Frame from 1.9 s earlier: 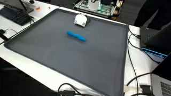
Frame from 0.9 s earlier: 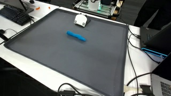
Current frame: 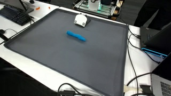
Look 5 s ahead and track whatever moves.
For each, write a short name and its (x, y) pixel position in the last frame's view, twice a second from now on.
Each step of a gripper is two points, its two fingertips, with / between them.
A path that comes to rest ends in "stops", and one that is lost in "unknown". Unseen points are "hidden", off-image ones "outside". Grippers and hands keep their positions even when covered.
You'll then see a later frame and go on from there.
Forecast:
white dough scraper: (80, 20) (80, 20) (80, 20) (80, 20) (80, 20) (80, 20) (80, 20) (80, 20) (80, 20) (79, 18) (81, 16)
gripper: outside outside (85, 3)/(83, 9) (85, 11)/(83, 16) (84, 15)/(81, 20) (85, 17)/(81, 22) (85, 18)/(81, 22) (83, 19)/(80, 23) (81, 21)/(81, 22) (80, 21)/(80, 21) (82, 18)/(82, 18)

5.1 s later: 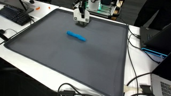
white dough scraper: (81, 15) (85, 19) (87, 24) (86, 26) (86, 27) (86, 29) (84, 33) (81, 35) (81, 36) (81, 37) (81, 38)
gripper: (83, 18)/(83, 18) (88, 20)/(88, 20) (89, 25)/(89, 25) (87, 27)/(87, 27) (87, 27)/(87, 27) (88, 29)/(88, 29) (85, 32)/(85, 32) (83, 34)/(83, 34) (82, 35)/(83, 35) stops

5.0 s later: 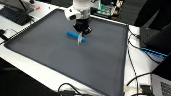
white dough scraper: (81, 38) (82, 38) (84, 38) (83, 36) (78, 34) (77, 34) (77, 34) (78, 35) (78, 35) (80, 36) (80, 36)
gripper: (82, 37)/(83, 37) (84, 37)/(85, 37) (87, 37)/(87, 37) (84, 35)/(85, 35) (79, 34)/(80, 34) (78, 33)/(79, 33) (79, 33)/(79, 34) (79, 34)/(80, 34) (80, 34)/(80, 35) (82, 35)/(82, 35) (82, 35)/(83, 35)

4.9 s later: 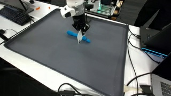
white dough scraper: (80, 36) (78, 34) (75, 32) (74, 32) (75, 33) (75, 33) (76, 33) stops
gripper: (82, 35)/(83, 35) (80, 33)/(81, 33) (76, 31)/(76, 31) (76, 31)/(76, 31) (76, 32)/(77, 32) (77, 32)/(77, 32) (78, 33)/(78, 33) stops

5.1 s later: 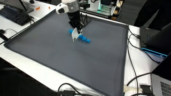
white dough scraper: (77, 34) (73, 31) (71, 30) (71, 30) (72, 31) (73, 32) (73, 32) (72, 29) (73, 23) (77, 17) (81, 15)
gripper: (79, 33)/(79, 33) (75, 31)/(76, 31) (72, 30)/(73, 30) (73, 30)/(73, 30) (74, 31)/(74, 31) (75, 31)/(75, 31) (75, 31)/(76, 32) (75, 30)/(75, 30) (75, 24)/(75, 24) (79, 19)/(79, 19) (83, 17)/(83, 17)

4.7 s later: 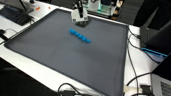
white dough scraper: (79, 15) (82, 15) (81, 17) (81, 19) stops
gripper: (82, 17)/(82, 17) (84, 17)/(84, 17) (83, 19)/(83, 19) (82, 21)/(82, 21) (82, 22)/(82, 22) (82, 22)/(82, 22) (82, 22)/(82, 22) (83, 22)/(83, 23) (83, 23)/(83, 23) (82, 22)/(82, 22) (82, 22)/(81, 23)

